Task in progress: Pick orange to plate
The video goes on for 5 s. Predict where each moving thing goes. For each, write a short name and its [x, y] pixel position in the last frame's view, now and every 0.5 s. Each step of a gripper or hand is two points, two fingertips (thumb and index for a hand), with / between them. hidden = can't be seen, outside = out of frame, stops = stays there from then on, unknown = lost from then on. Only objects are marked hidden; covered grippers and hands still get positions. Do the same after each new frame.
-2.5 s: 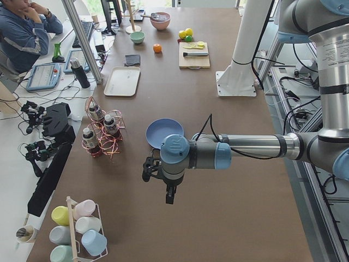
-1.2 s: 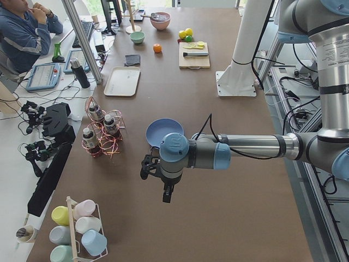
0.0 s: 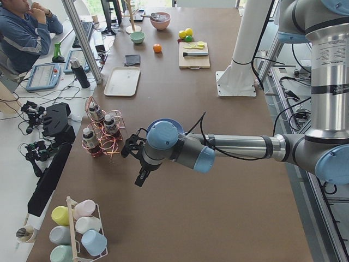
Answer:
blue plate: [165, 134] [165, 134] [165, 134] [165, 133] [165, 132] [165, 127] [161, 107] [160, 85] [164, 79] stops
robot's left gripper: [140, 181]/[150, 163] [146, 161]/[153, 145] [158, 154]/[159, 138] [157, 157]/[158, 142] [156, 156]/[158, 142] [160, 147]/[160, 143] [157, 123]/[157, 122] [160, 97]/[160, 96] [165, 88]/[165, 87] [164, 90]/[164, 90] [158, 95]/[158, 84]
robot's right gripper: [175, 5]/[173, 1] [171, 14]/[171, 9] [169, 22]/[169, 17] [169, 24]/[169, 19] [169, 24]/[169, 19] [169, 24]/[169, 19] [169, 24]/[169, 19] [169, 24]/[169, 19] [169, 24]/[169, 19] [169, 24]/[169, 19] [166, 25]/[166, 21]

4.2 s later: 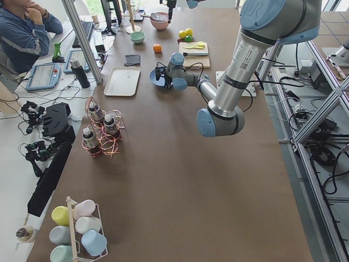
orange: [158, 48] [158, 48] [158, 48] [158, 48] [158, 48] [158, 48] [158, 48] [157, 48] [157, 50] [157, 55] [160, 65]
robot's left gripper: [165, 88]/[165, 88] [164, 93]/[164, 88] [154, 99]/[154, 87] [141, 126]/[145, 112] [146, 151]/[150, 135] [150, 157]/[154, 139] [152, 159]/[156, 141] [154, 161]/[158, 143] stops
robot's right gripper: [169, 24]/[169, 19] [169, 24]/[169, 19] [165, 27]/[165, 23] [160, 40]/[161, 35] [157, 47]/[158, 42] [157, 49]/[158, 43] [158, 51]/[158, 45] [158, 53]/[158, 48] [156, 53]/[157, 48] [154, 56]/[156, 52] [157, 72]/[160, 67]

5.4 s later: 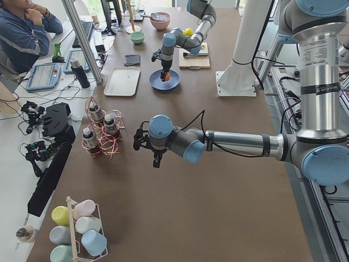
hand on the left: [27, 12]/[26, 9] [27, 12]/[26, 9] [27, 12]/[26, 9] [27, 12]/[26, 9] [27, 12]/[26, 9] [28, 12]/[27, 9] [28, 12]/[28, 9] [28, 12]/[28, 9] [30, 15]/[31, 13] [38, 27]/[40, 26] [46, 39]/[49, 40]
robot's left gripper: [157, 163]/[161, 146] [158, 164]/[162, 147] [161, 169]/[164, 151] [167, 183]/[170, 165] [165, 188]/[168, 168] stops
robot's right gripper: [163, 81]/[166, 75] [163, 82]/[167, 75] [157, 70]/[160, 64] [153, 49]/[155, 42] [156, 28]/[156, 21] [167, 10]/[166, 4] [177, 4]/outside stops

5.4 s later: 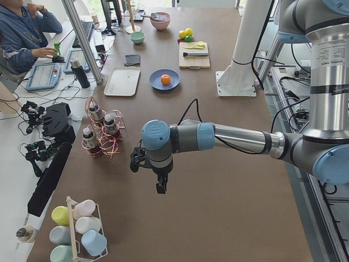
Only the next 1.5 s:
hand on the right: [32, 10]/[29, 11] [40, 31]/[41, 30] [46, 45]/[49, 43] [46, 46]/[49, 44]

